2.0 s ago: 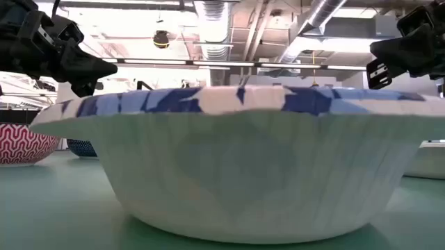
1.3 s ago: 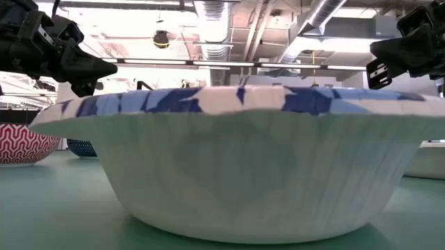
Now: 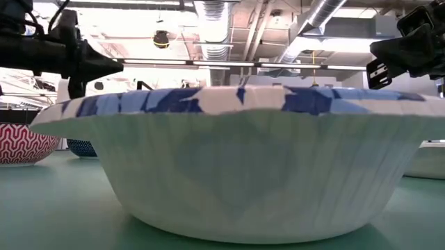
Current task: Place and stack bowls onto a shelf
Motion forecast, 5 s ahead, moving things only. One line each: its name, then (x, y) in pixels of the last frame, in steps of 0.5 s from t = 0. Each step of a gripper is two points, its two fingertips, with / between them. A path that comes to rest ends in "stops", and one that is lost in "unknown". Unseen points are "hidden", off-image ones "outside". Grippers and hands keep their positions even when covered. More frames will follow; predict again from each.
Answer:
blue bowl with yellow interior: (90, 144) (90, 144) (90, 144) (90, 144) (90, 144) (89, 144) (91, 137) (106, 87) (141, 45) (186, 43) (200, 42)
robot's left gripper: (122, 68)/(122, 68) (119, 69)/(119, 69) (102, 98)/(105, 98) (82, 128)/(99, 128) (58, 130)/(76, 132) (64, 142)/(73, 142) (73, 134)/(73, 134) (89, 82)/(89, 82) (132, 41)/(132, 41) (177, 40)/(177, 40) (194, 33)/(194, 33)
robot's right gripper: (371, 50)/(370, 51) (371, 50)/(370, 51) (371, 47)/(370, 48) (350, 60)/(349, 61) (350, 70)/(350, 71) (349, 65)/(349, 66) (342, 64)/(342, 66) (343, 52)/(342, 62) (319, 30)/(320, 39) (245, 14)/(250, 18) (215, 24)/(223, 26)

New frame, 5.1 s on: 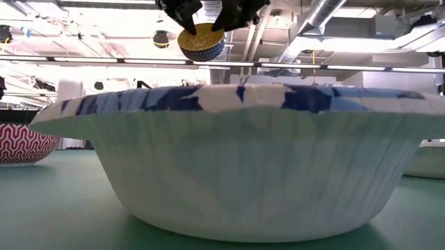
blue bowl with yellow interior: (202, 42) (202, 44) (212, 49) (224, 56) (224, 75) (200, 85) (190, 85) (189, 87) (188, 89) stops
robot's left gripper: (195, 32)/(195, 32) (197, 30)/(197, 30) (208, 19)/(209, 19) (206, 16)/(207, 16) (180, 12)/(183, 11) (166, 32)/(170, 31) (162, 35)/(166, 34) (154, 39)/(158, 39) (123, 60)/(126, 60) (102, 70)/(105, 69) (130, 74)/(132, 73)
robot's right gripper: (214, 30)/(221, 32) (221, 39)/(224, 41) (224, 44)/(226, 44) (229, 50)/(230, 50) (239, 83)/(240, 84) (215, 91)/(216, 92) (206, 88)/(208, 90) (202, 80)/(211, 86) (222, 52)/(231, 60) (224, 47)/(236, 60) (237, 58)/(256, 71)

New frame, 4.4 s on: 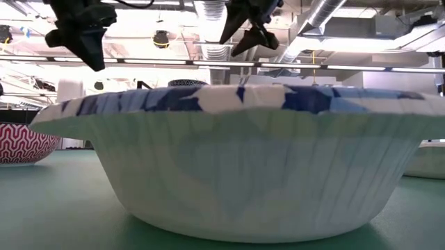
black-and-white patterned bowl: hidden hidden hidden hidden hidden hidden hidden (181, 97) (172, 68) (186, 61) (189, 76)
robot's left gripper: (101, 70)/(104, 69) (130, 70)/(132, 69) (131, 71)/(133, 69) (109, 80)/(111, 77) (108, 91)/(115, 82) (158, 102)/(166, 92) (174, 99)/(181, 88) (166, 104)/(167, 104) (172, 75)/(172, 75) (178, 51)/(178, 51) (182, 79)/(183, 79)
robot's right gripper: (220, 44)/(232, 56) (236, 53)/(254, 66) (252, 63)/(270, 74) (239, 102)/(260, 114) (224, 145)/(243, 153) (230, 143)/(232, 144) (216, 120)/(219, 121) (196, 85)/(202, 88) (201, 35)/(219, 49) outside/(241, 12) (236, 8)/(254, 22)

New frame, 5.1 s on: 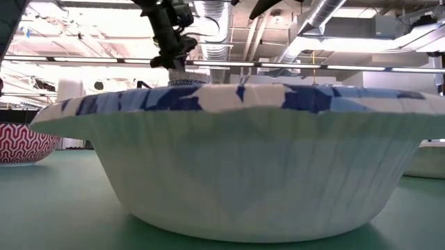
robot's left gripper: (182, 82)/(184, 82) (182, 78)/(186, 76) (168, 85)/(172, 85) (169, 63)/(173, 62) (166, 83)/(170, 82) (174, 71)/(178, 70) (168, 83)/(173, 82) (163, 84)/(167, 85) (154, 89)/(157, 90) (147, 77)/(151, 78) (138, 65)/(142, 63)
robot's right gripper: (236, 8)/(254, 22) (242, 11)/(259, 24) (244, 11)/(261, 24) (239, 5)/(257, 19) outside/(254, 15) outside/(254, 15) outside/(254, 16) outside/(254, 16) outside/(254, 16) outside/(249, 13) (197, 3)/(217, 27)

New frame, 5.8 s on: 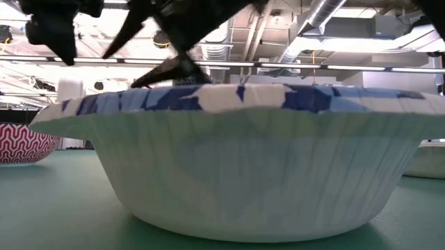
red patterned bowl: (18, 144) (18, 144) (25, 138) (29, 135) (30, 111) (99, 41) (122, 55) (154, 30) (184, 40) (192, 70) (193, 74)
robot's left gripper: (74, 63)/(75, 57) (29, 54)/(29, 48) (26, 55)/(26, 49) (22, 57)/(22, 51) (41, 53)/(41, 46) (99, 40)/(100, 33) (115, 60)/(115, 60) (151, 33)/(151, 33) (176, 38)/(176, 38) (185, 67)/(185, 67) (182, 74)/(184, 73)
robot's right gripper: (106, 60)/(130, 88) (51, 89)/(76, 114) (59, 130)/(82, 149) (69, 147)/(72, 149) (95, 112)/(97, 113) (137, 48)/(138, 48) (149, 49)/(152, 51) (207, 2)/(221, 12) outside/(251, 6) (244, 7)/(258, 14) (249, 10)/(264, 17)

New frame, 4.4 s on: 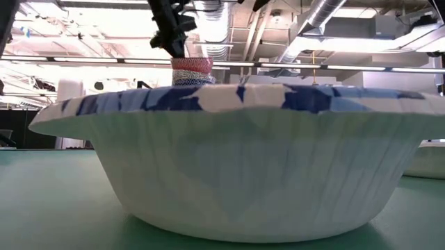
orange bowl: hidden hidden hidden hidden hidden hidden hidden hidden hidden (47, 62) (114, 34)
robot's left gripper: (183, 64)/(183, 64) (185, 73)/(186, 73) (176, 53)/(181, 51) (172, 5)/outside outside outside outside outside outside (17, 100)/(17, 100) (134, 41)/(134, 41)
robot's right gripper: (243, 6)/(258, 14) (249, 10)/(264, 17) (248, 7)/(262, 14) outside outside outside/(61, 40) outside/(8, 125) outside/(4, 118) outside/(117, 19) outside outside/(247, 6)

